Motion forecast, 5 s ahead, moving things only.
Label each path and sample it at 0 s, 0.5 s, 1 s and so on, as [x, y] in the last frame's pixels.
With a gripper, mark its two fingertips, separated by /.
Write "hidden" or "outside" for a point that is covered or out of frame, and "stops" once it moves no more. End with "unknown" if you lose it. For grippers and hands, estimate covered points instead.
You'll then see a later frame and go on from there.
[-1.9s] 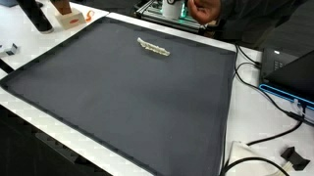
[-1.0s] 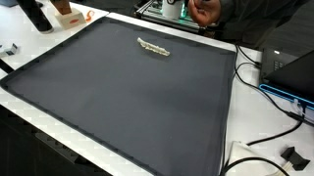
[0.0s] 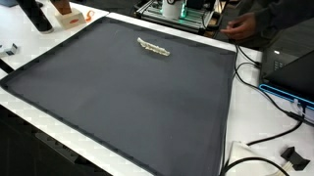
white scraper with markers: hidden hidden hidden hidden hidden [161, 3] [148, 13] [148, 30] [151, 38] [153, 35] [156, 31]
gripper: outside outside outside outside outside [159, 4]/[160, 3] [150, 20]/[151, 20] [148, 37]/[149, 37] [152, 43]/[152, 43] [154, 44]/[155, 44] [155, 42]/[155, 41]

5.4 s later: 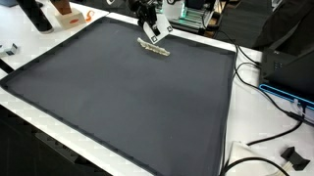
white scraper with markers: [158, 29] [160, 21] [163, 13] [164, 6] [163, 4] [163, 3] [163, 2] [157, 7] [150, 13] [150, 15] [150, 16]
gripper: [158, 36]/[159, 36] [162, 27]/[162, 27] [164, 19]/[164, 18] [163, 13]/[163, 12] [161, 11]/[162, 11] [160, 9]/[161, 9] [160, 8]/[161, 8] [153, 14]/[154, 14] [145, 20]/[146, 20] stops

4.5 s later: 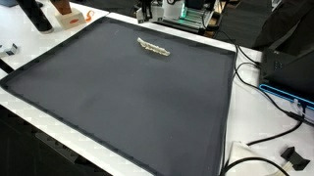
white scraper with markers: [150, 15] [150, 16] [147, 18] [145, 19] [144, 20] [143, 21] [143, 22] [144, 22] [149, 20] [152, 17] [155, 14]
gripper: [145, 20]/[145, 20] [145, 20]/[145, 21] [139, 20]/[139, 21] [138, 22]/[138, 22] [139, 24]/[139, 24] [139, 23]/[139, 24] [141, 24]/[141, 25] [143, 23]/[143, 23] [148, 21]/[148, 22] [152, 21]/[153, 21] [154, 19]/[155, 19]

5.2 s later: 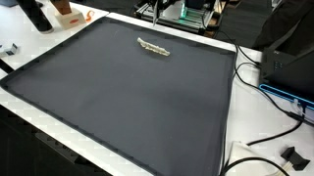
white scraper with markers: [156, 13] [157, 10] [159, 17] [162, 25] [165, 36] [164, 39] [163, 44] [161, 47] [161, 48] [162, 44] [161, 49]
gripper: [156, 17]/[156, 17] [158, 13]/[158, 13] [158, 15]/[159, 15] [161, 30]/[162, 30] [165, 39]/[166, 39] [165, 44]/[166, 44] [164, 48]/[164, 48] [162, 50]/[163, 51] [163, 51]/[163, 51] [163, 47]/[164, 47] [163, 50]/[164, 50]

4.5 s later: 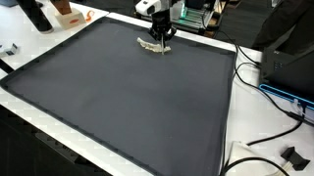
small white dough piece: [167, 49] [166, 52] [165, 55] [164, 57] [164, 56] [165, 52] [169, 50] [170, 50] [173, 52] stops
white scraper with markers: [162, 44] [161, 49] [159, 54] [157, 58] [157, 57] [159, 51] [163, 46] [165, 46] [167, 50] [168, 50] [166, 37]
gripper: [163, 47]/[164, 47] [163, 50]/[164, 50] [161, 57]/[162, 57] [158, 61]/[159, 61] [158, 61]/[159, 61] [161, 53]/[161, 53] [165, 49]/[165, 49] [166, 50]/[166, 50] [168, 53]/[168, 53] [169, 53]/[170, 53] [167, 42]/[167, 42]

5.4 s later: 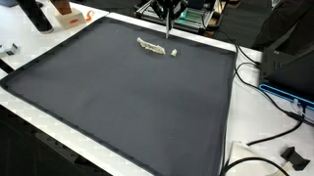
white scraper with markers: [168, 24] [171, 13] [173, 7] [174, 3] [172, 5] [168, 10] [164, 16] [163, 24] [162, 30] [160, 33] [160, 34]
gripper: [168, 29]/[169, 29] [171, 17]/[172, 18] [173, 12]/[174, 12] [174, 8]/[175, 8] [174, 8]/[175, 8] [168, 13]/[169, 13] [166, 24]/[167, 23] [166, 30]/[167, 30] [164, 36]/[165, 36] [162, 38]/[162, 38] [162, 39]/[162, 39]

